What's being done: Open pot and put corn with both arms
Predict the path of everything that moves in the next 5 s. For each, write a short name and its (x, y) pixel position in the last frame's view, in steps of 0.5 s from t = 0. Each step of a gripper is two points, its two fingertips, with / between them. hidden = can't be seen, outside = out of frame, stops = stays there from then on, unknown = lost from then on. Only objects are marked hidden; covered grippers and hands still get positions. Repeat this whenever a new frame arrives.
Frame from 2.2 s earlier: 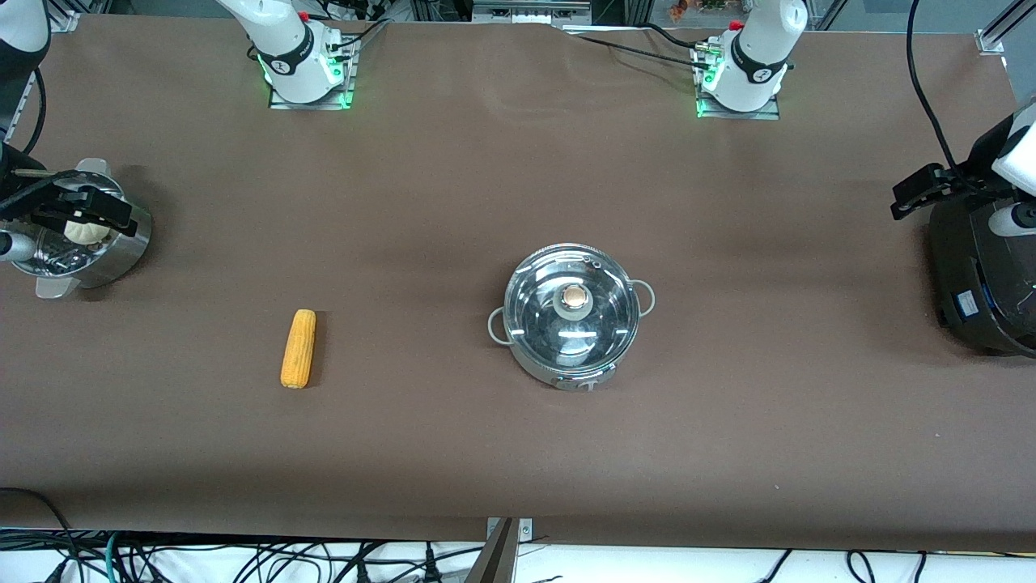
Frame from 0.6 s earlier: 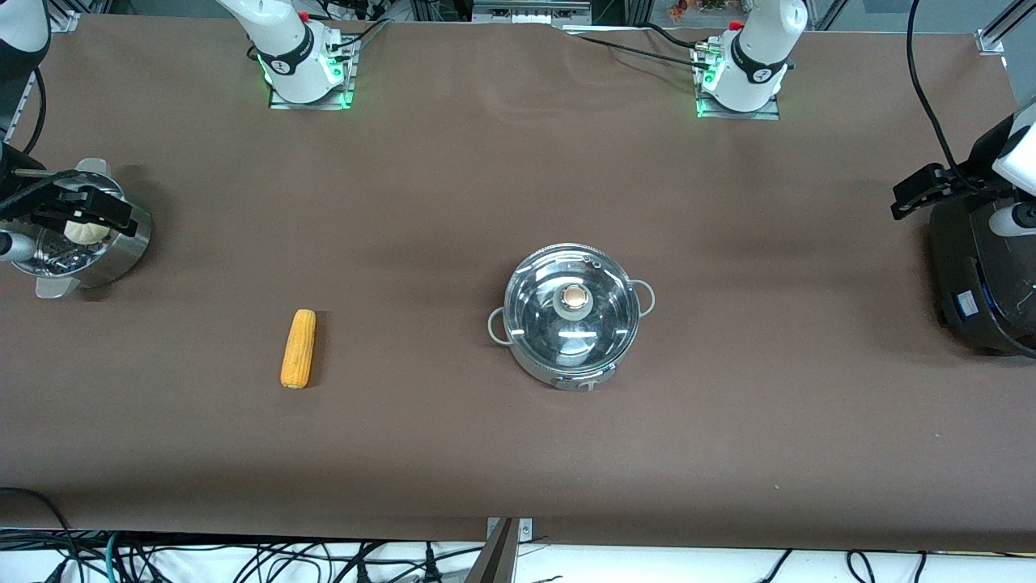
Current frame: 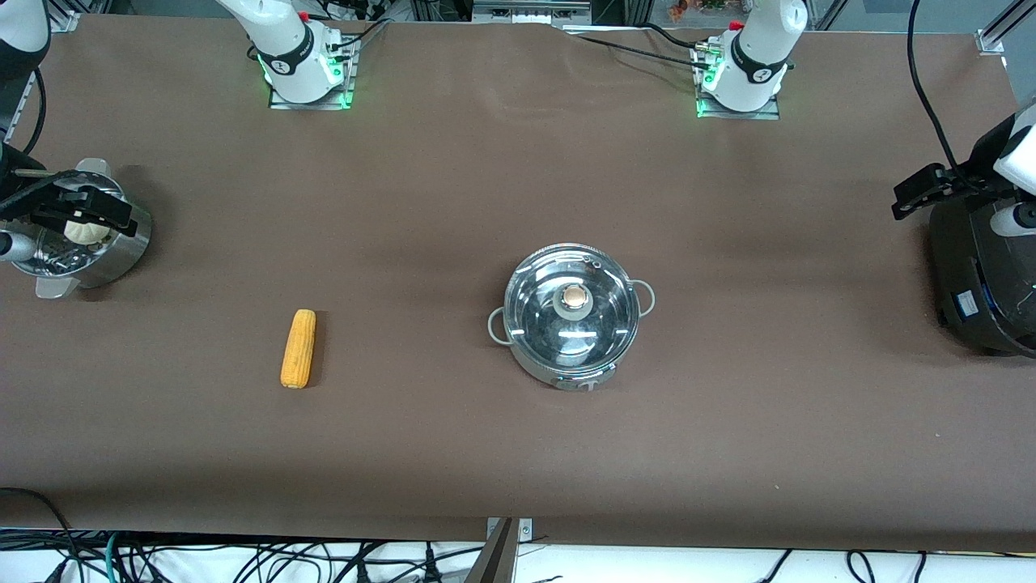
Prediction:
robot's left gripper: (897, 212)/(965, 206) (898, 212)/(966, 206) (898, 212)/(966, 206) (892, 221)/(959, 215) (882, 220)/(947, 216) (792, 232)/(850, 230) (679, 254)/(734, 247) (588, 288)/(637, 275) (547, 294)/(594, 280) (548, 303)/(591, 289) (551, 307)/(594, 293)
robot's right gripper: (67, 228)/(131, 231) (66, 231)/(130, 234) (88, 260)/(149, 263) (163, 318)/(216, 318) (230, 342)/(278, 343) (259, 355)/(304, 355) (262, 359)/(307, 358) (269, 355)/(312, 355) (274, 349)/(316, 349) stops

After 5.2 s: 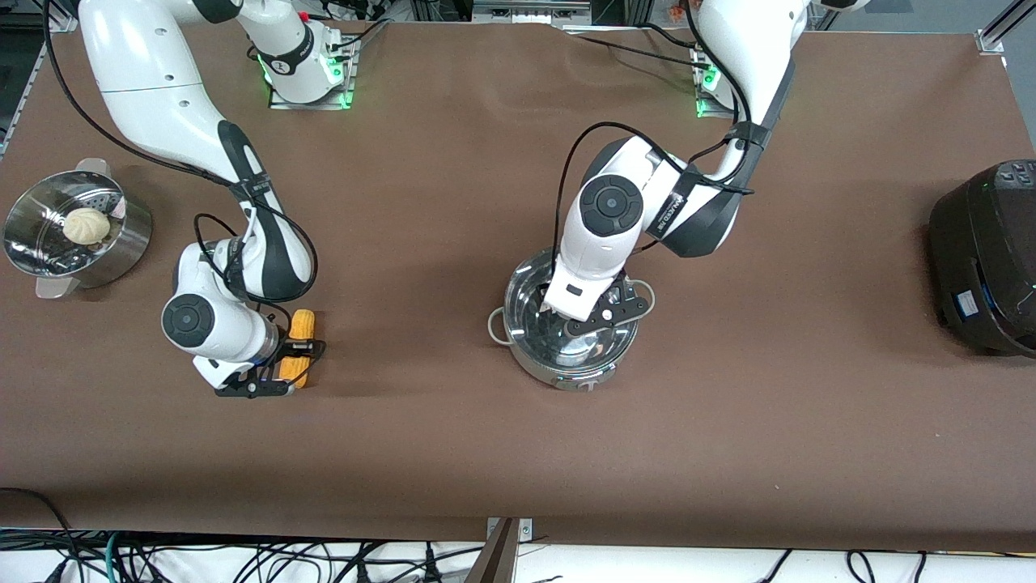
yellow corn cob: (298, 348) (298, 348) (294, 348) (291, 348) (301, 341) (366, 318) (474, 307) (551, 306) (571, 304) (574, 305) (583, 311)
glass pot lid with knob: (571, 306) (571, 306) (631, 312) (694, 318) (752, 324) (782, 323) (761, 309) stops
robot's left gripper: (552, 307)/(593, 294) (559, 307)/(586, 299) (563, 309)/(588, 301) (628, 302)/(656, 296) (773, 323)/(802, 324) (774, 325)/(799, 327) (759, 305)/(782, 307) (758, 303)/(788, 305) (770, 310)/(812, 312) (829, 289)/(881, 290) (913, 235)/(976, 233)
robot's right gripper: (281, 353)/(311, 353) (285, 354)/(307, 354) (286, 354)/(306, 354) (282, 359)/(302, 359) (283, 350)/(305, 350) (355, 321)/(379, 321) (473, 309)/(497, 306) (539, 314)/(561, 311) (562, 313)/(583, 310) (564, 312)/(585, 309) (557, 313)/(591, 307)

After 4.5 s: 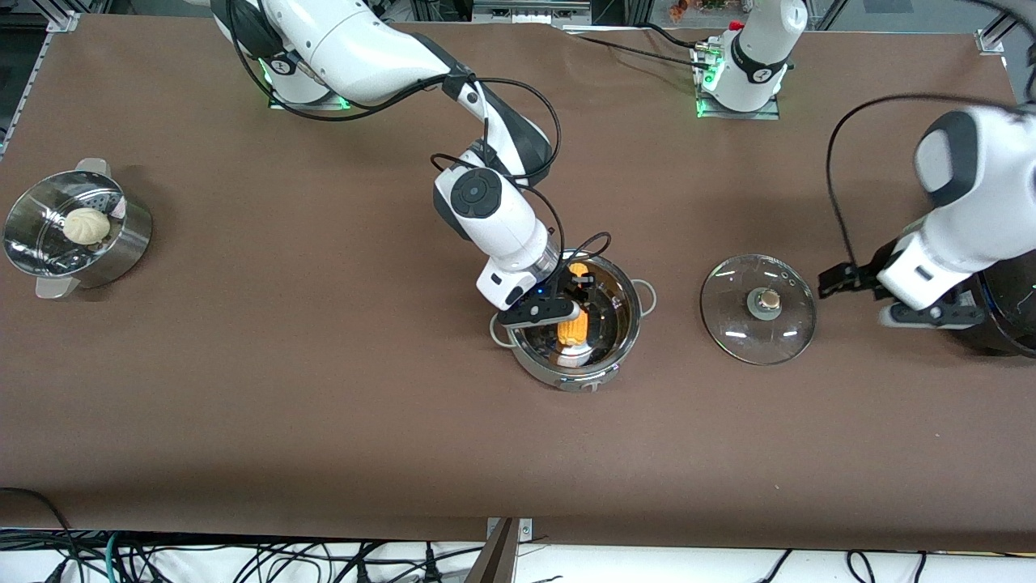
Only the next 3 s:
yellow corn cob: (573, 304) (582, 311) (591, 317) stops
robot's left gripper: (822, 295)/(873, 296) (910, 240)/(973, 238) (924, 227)/(990, 224) (944, 220)/(1015, 218) (945, 209)/(1018, 207) stops
robot's right gripper: (564, 311)/(585, 308) (558, 313)/(590, 308) (535, 311)/(583, 303) (380, 294)/(437, 288) (254, 299)/(315, 304) (124, 250)/(186, 258) (86, 194)/(145, 206)

